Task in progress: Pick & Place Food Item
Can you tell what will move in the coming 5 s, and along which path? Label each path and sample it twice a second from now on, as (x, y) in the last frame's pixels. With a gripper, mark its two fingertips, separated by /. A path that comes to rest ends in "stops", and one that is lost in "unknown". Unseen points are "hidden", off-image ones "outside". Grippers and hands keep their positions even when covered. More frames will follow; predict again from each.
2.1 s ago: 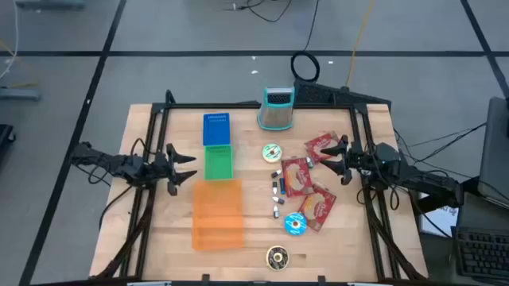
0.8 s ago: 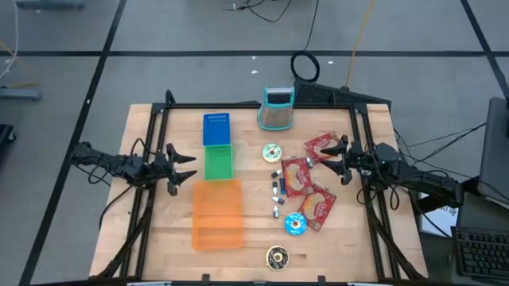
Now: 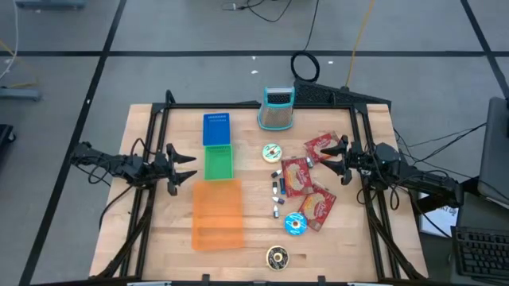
red snack packet: (322, 147) (322, 147) (322, 147) (322, 147) (322, 147) (322, 147) (322, 147) (322, 147) (322, 147) (316, 143) (311, 156)
robot's right gripper: (318, 164)/(318, 155) (318, 164)/(318, 155) (318, 163)/(318, 155) (323, 151)/(322, 146) (324, 145)/(325, 137) (315, 148)/(319, 141) (310, 151)/(318, 143) (312, 155)/(320, 148) (314, 152)/(316, 150) (312, 144)/(312, 144) (304, 146)/(304, 146)

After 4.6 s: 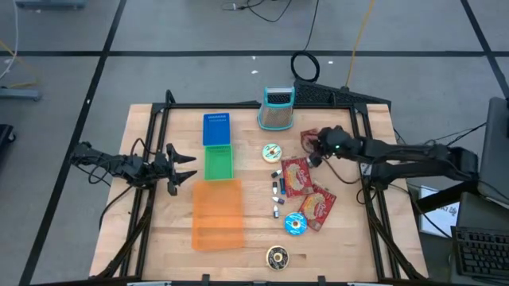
red snack packet: (314, 141) (310, 159) (306, 177) (301, 195) (293, 199) (288, 200) (284, 199) (283, 198) (284, 198) (272, 198) (253, 198)
robot's left gripper: (197, 159)/(198, 171) (197, 159)/(198, 171) (197, 159)/(198, 171) (188, 149)/(187, 160) (187, 152)/(185, 164) (211, 161)/(210, 174) (265, 182)/(264, 197) (292, 196)/(290, 211) (297, 189)/(296, 202) (293, 198)/(293, 199) (263, 196)/(263, 197)
robot's right gripper: (310, 141)/(310, 141) (304, 149)/(304, 149) (308, 174)/(308, 174) (320, 197)/(320, 197) (310, 200)/(310, 200) (297, 202)/(297, 202) (296, 199)/(296, 199) (296, 198)/(296, 198) (296, 198)/(296, 198) (296, 198)/(296, 198) (300, 193)/(296, 187)

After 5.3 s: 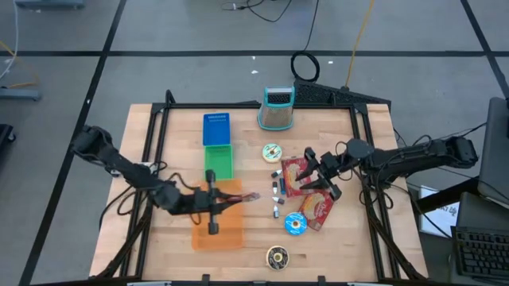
red snack packet: (241, 199) (225, 206) (223, 204) (224, 200) (223, 203) (221, 215) stops
robot's left gripper: (241, 198)/(241, 199) (224, 209)/(224, 210) (226, 204)/(226, 207) (227, 200)/(227, 204) (227, 201)/(226, 214) (227, 195)/(224, 207) (229, 170)/(231, 182) (231, 159)/(234, 171) stops
robot's right gripper: (300, 187)/(295, 180) (298, 185)/(295, 178) (297, 182)/(293, 175) (297, 183)/(293, 176) (297, 183)/(293, 176) (299, 190)/(295, 183) (309, 194)/(309, 184) (335, 199)/(340, 192) (329, 204)/(333, 198) (326, 205)/(328, 201) (322, 202)/(322, 202)

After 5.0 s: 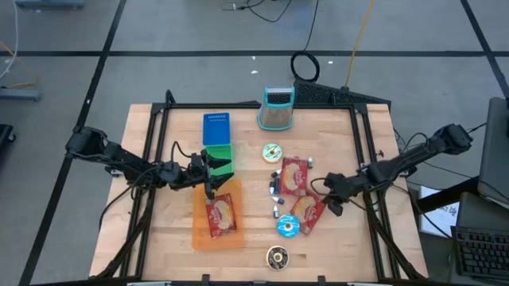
red snack packet: (308, 211) (300, 201) (299, 198) (299, 197) (301, 198) (303, 200) (302, 206) (298, 208) (291, 206) (264, 200) (239, 198)
dark blue tube: (277, 185) (254, 176) (240, 169) (237, 168) hidden hidden hidden hidden hidden hidden (237, 168)
small dark bottle with white cap: (272, 188) (247, 175) hidden hidden hidden hidden hidden hidden hidden hidden (234, 164)
robot's left gripper: (232, 161)/(234, 173) (231, 161)/(234, 173) (243, 163)/(244, 175) (263, 174)/(263, 189) (292, 186)/(290, 202) (295, 181)/(294, 194) (295, 187)/(293, 198) (295, 188)/(293, 198) (294, 195)/(294, 196) (277, 189)/(277, 189) (231, 192)/(231, 192)
robot's right gripper: (322, 202)/(322, 202) (313, 194)/(313, 194) (313, 196)/(313, 196) (314, 197)/(314, 197) (314, 200)/(314, 200) (315, 201)/(315, 201) (311, 204)/(311, 204) (308, 207)/(308, 207) (306, 206)/(306, 206) (303, 194)/(301, 191) (305, 184)/(304, 177)

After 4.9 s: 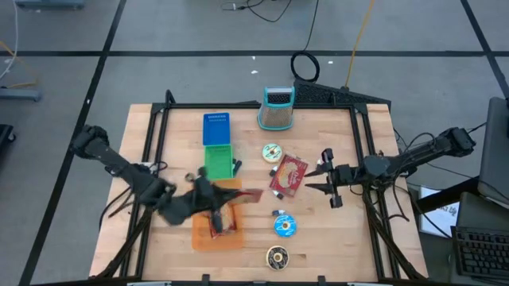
red snack packet: (243, 196) (224, 205) (218, 215) (222, 222) (225, 222) (226, 221) stops
robot's left gripper: (239, 190)/(239, 190) (216, 201)/(216, 201) (209, 208)/(209, 208) (220, 220)/(220, 220) (224, 224)/(224, 224) (222, 220)/(224, 225) (215, 202)/(218, 210) (209, 177)/(215, 184) (229, 165)/(234, 174) (231, 156)/(237, 171) (231, 158)/(236, 170)
robot's right gripper: (305, 184)/(304, 177) (304, 179)/(303, 171) (304, 177)/(303, 170) (302, 171)/(302, 164) (301, 172)/(301, 165) (301, 172)/(301, 165) (301, 173)/(301, 165) (301, 173)/(301, 166) (298, 180)/(297, 172) (294, 198)/(293, 186) (292, 192)/(291, 183)

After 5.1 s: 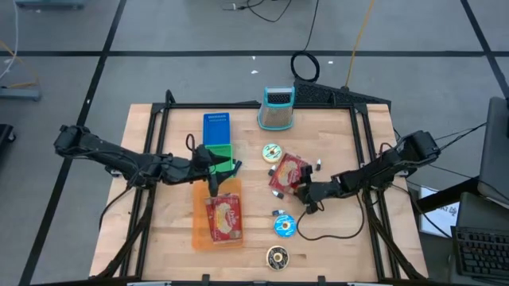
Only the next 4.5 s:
red snack packet: (289, 174) (289, 171) (285, 182) (286, 193) (286, 193) (278, 192) (270, 191) (254, 197) (233, 201) (218, 195)
robot's left gripper: (231, 158)/(236, 170) (231, 158)/(236, 170) (235, 158)/(240, 170) (256, 169)/(256, 185) (280, 178)/(280, 195) (283, 181)/(282, 194) (277, 190)/(277, 190) (250, 196)/(250, 196) (231, 202)/(231, 202) (214, 192)/(214, 192)
robot's right gripper: (292, 191)/(291, 183) (290, 186)/(290, 185) (293, 189)/(293, 189) (300, 196)/(300, 196) (299, 197)/(299, 197) (299, 197)/(299, 197) (298, 195)/(297, 193) (300, 192)/(298, 187) (298, 187)/(297, 182) (298, 187)/(297, 182)

